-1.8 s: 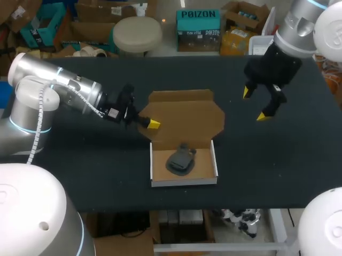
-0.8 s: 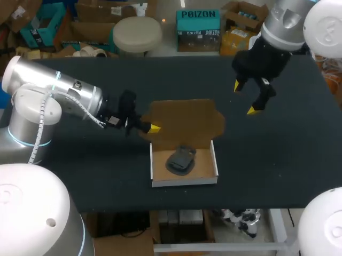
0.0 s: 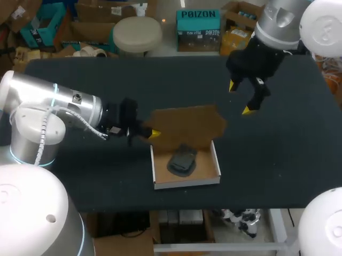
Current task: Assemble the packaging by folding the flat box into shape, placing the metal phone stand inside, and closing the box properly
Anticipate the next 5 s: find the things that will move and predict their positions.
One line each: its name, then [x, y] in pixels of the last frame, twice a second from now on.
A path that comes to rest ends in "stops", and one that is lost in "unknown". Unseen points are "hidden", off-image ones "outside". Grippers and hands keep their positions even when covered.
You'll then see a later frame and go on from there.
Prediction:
robot's right gripper: [240, 98] [230, 92] [214, 86] [198, 88] [188, 89] [185, 97] [185, 103] [185, 107] [184, 110] [183, 112] [182, 114]

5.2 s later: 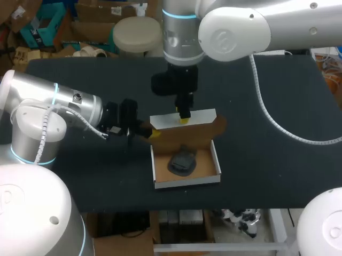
white cardboard box: [185, 149] [185, 149] [185, 149] [185, 149] [185, 150] [188, 158] [188, 162] stops
robot's left gripper: [156, 131] [156, 131] [156, 131] [156, 131] [156, 130] [159, 140] [159, 144] [157, 144] [158, 150] stops
robot's right gripper: [182, 115] [181, 116] [181, 106] [186, 96] [192, 91] [195, 91] [201, 95] [206, 96] [214, 97] [218, 103] [225, 112]

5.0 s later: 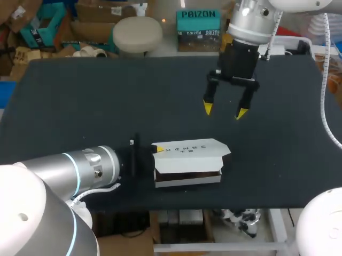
robot's left gripper: [159, 151] [160, 152] [160, 153] [160, 153] [162, 154] [162, 155] [160, 157] [154, 161] [142, 169] [131, 161] [130, 157]
robot's right gripper: [225, 112] [231, 122] [229, 136] [225, 143] [224, 148] [225, 150] [225, 151] [224, 151] [224, 150] [224, 152] [224, 153]

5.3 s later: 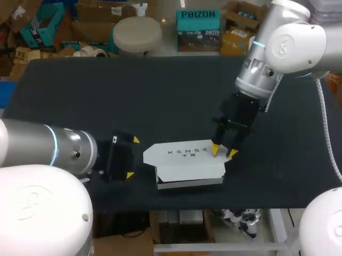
robot's left gripper: [132, 156] [130, 152] [126, 147] [125, 140] [126, 135] [131, 128] [134, 128] [137, 130] [149, 134] [155, 146] [151, 149]

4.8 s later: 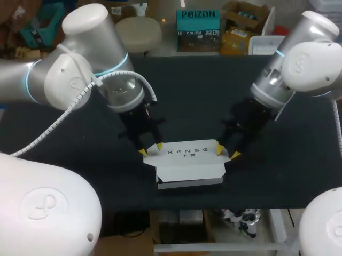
robot's left gripper: [151, 148] [152, 153] [154, 159] [154, 160] [154, 160] [154, 160] [156, 161] [157, 163] [156, 164] stops

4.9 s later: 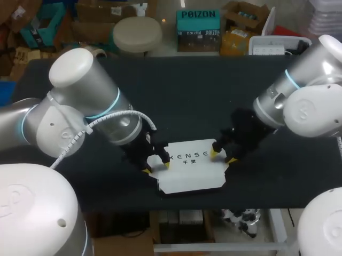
robot's left gripper: [157, 166] [157, 166] [156, 166] [157, 166] [159, 165] [160, 164] [160, 162] [160, 161] [159, 159] [157, 156] [156, 155]
robot's right gripper: [222, 157] [222, 159] [222, 159] [221, 159] [220, 160] [220, 160] [220, 158] [221, 157] [220, 155] [219, 151] [218, 151]

